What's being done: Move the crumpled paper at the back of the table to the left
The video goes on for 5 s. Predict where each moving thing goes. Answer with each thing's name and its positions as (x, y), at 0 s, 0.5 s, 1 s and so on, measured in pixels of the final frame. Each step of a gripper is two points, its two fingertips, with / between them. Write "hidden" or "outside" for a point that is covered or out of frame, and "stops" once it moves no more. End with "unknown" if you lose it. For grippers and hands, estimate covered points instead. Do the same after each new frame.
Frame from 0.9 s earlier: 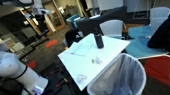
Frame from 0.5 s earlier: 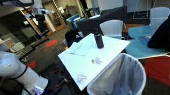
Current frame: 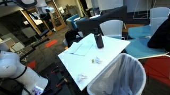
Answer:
crumpled white paper: (99, 60) (99, 60) (99, 60) (99, 60) (99, 60) (99, 60) (99, 60) (99, 57) (93, 52) (78, 48) (75, 53)
gripper: (54, 32)/(51, 30) (71, 36)/(69, 32) (84, 47)/(84, 41) (86, 48)/(87, 42) (95, 58)/(97, 50) (99, 62)/(101, 56) (101, 61)/(102, 58) (102, 58)/(102, 58) (95, 52)/(95, 52) (79, 47)/(79, 47) (71, 48)/(71, 47)

